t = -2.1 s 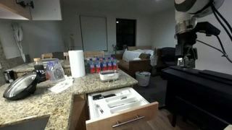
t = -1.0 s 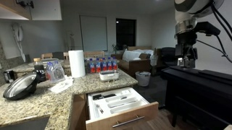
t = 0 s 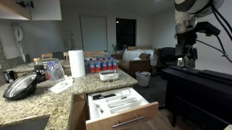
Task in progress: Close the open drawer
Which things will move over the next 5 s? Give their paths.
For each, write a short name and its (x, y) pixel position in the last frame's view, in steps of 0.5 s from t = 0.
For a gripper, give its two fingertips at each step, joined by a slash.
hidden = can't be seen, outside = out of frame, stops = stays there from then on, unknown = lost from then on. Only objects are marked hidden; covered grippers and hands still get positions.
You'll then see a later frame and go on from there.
gripper: (193, 68)/(183, 67) (193, 68)/(183, 67) (191, 67)/(181, 66) (171, 66)/(160, 66) (160, 72)/(148, 74) (156, 76)/(144, 78) (153, 87)/(140, 90) (155, 97)/(142, 102) (153, 103)/(141, 110) (152, 103)/(140, 109) (149, 105)/(137, 111)

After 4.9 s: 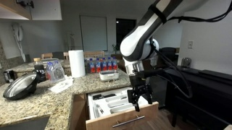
wooden drawer with cutlery tray: (119, 108) (119, 108) (119, 108) (119, 108) (119, 108) (118, 106) (117, 105) (116, 104) (115, 102) stops
gripper: (151, 104)/(139, 111) (140, 111)/(128, 117) (141, 121)/(127, 127) (136, 121)/(123, 126) (135, 122)/(122, 126) (132, 118)/(120, 123) (130, 114)/(117, 118) (128, 111)/(116, 115) (128, 109)/(117, 113) (128, 108)/(117, 112) (128, 102)/(117, 108)

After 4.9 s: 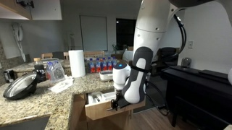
wooden drawer with cutlery tray: (114, 101) (113, 101) (113, 100) (112, 100) (112, 100) (112, 100) (112, 100) (112, 100) (112, 100) (112, 99) (111, 98)
gripper: (128, 105)/(117, 110) (127, 96)/(118, 102) (127, 94)/(118, 100) (124, 91)/(116, 97) (121, 91)/(112, 96) (116, 95)/(106, 99) (117, 96)/(106, 99) (120, 100)/(109, 102) (124, 99)/(113, 102) (124, 98)/(113, 100) (124, 95)/(114, 97)

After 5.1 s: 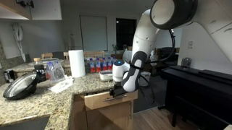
gripper: (123, 94)/(114, 97) (122, 93)/(113, 96) (120, 92)/(111, 94) (120, 92)/(111, 95) (118, 91)/(109, 93) (118, 94)/(107, 97) (123, 102)/(112, 104) (137, 103)/(126, 108) (151, 94)/(142, 102) (151, 90)/(141, 97) (153, 91)/(142, 96)

